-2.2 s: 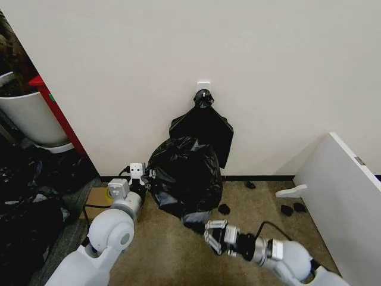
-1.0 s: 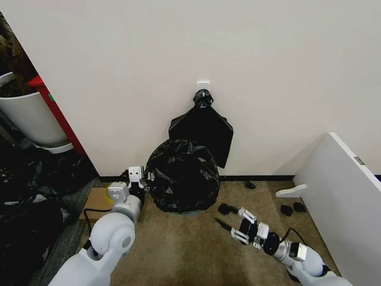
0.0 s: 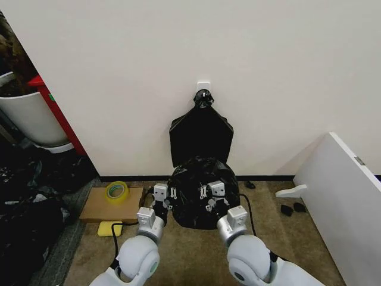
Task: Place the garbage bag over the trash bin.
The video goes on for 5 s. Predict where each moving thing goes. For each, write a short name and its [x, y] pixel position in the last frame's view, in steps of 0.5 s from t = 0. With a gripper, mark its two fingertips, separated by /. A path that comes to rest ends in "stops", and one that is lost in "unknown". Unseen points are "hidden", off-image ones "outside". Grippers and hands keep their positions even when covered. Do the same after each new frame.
black garbage bag: [203, 193] [205, 195] [207, 197] [209, 198] [213, 200] stops
round trash bin: [203, 193] [205, 194] [207, 195] [208, 196] [211, 197] [211, 195] [212, 190] stops
robot's left gripper: [174, 179]/[175, 179] [176, 181]/[177, 181] [175, 182]/[176, 182] [179, 182]/[180, 182] [181, 184]/[181, 184] [182, 182]/[183, 182] [183, 177]/[184, 177] [183, 177]/[183, 177] [182, 176]/[182, 177] [183, 178]/[183, 178] [184, 181]/[184, 181]
robot's right gripper: [199, 176]/[199, 176] [209, 177]/[209, 177] [208, 170]/[208, 170] [206, 177]/[206, 177] [217, 168]/[217, 168] [203, 184]/[203, 184] [209, 177]/[209, 177] [204, 189]/[204, 189] [214, 195]/[214, 195] [208, 187]/[208, 187] [215, 188]/[215, 188]

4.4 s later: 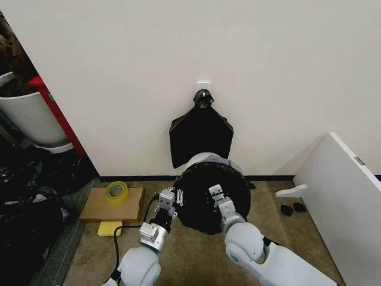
black garbage bag: [213, 197] [213, 198] [212, 200] [212, 201] [203, 195] [184, 190] [177, 184] [173, 176] [171, 173] [174, 184] [178, 194]
round trash bin: [211, 189] [212, 191] [211, 193] [211, 193] [203, 193] [185, 191] [179, 185] [176, 179] [174, 176] [177, 186] [179, 197]
robot's left gripper: [183, 178]/[183, 178] [184, 181]/[184, 181] [183, 181]/[183, 181] [183, 181]/[183, 181] [174, 178]/[174, 178] [156, 184]/[156, 184] [137, 181]/[137, 181] [141, 180]/[141, 180] [146, 179]/[146, 179] [146, 179]/[147, 179] [147, 184]/[147, 184]
robot's right gripper: [211, 186]/[211, 186] [214, 187]/[214, 187] [205, 175]/[205, 175] [217, 176]/[217, 176] [198, 176]/[195, 177] [208, 175]/[190, 185] [216, 189]/[191, 201] [207, 190]/[187, 204] [211, 183]/[194, 198] [218, 187]/[203, 203] [228, 187]/[216, 210]

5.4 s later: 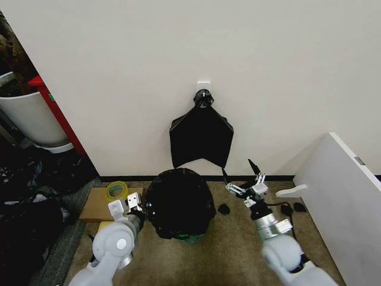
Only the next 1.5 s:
black garbage bag: [180, 203] [184, 217] stops
round trash bin: [182, 206] [184, 219] stops
robot's left gripper: [152, 203]/[152, 203] [155, 214]/[159, 212] [135, 210]/[152, 204] [114, 161]/[145, 162]
robot's right gripper: [247, 160]/[224, 168] [245, 162]/[220, 168] [246, 163]/[220, 169] [271, 163]/[243, 165]

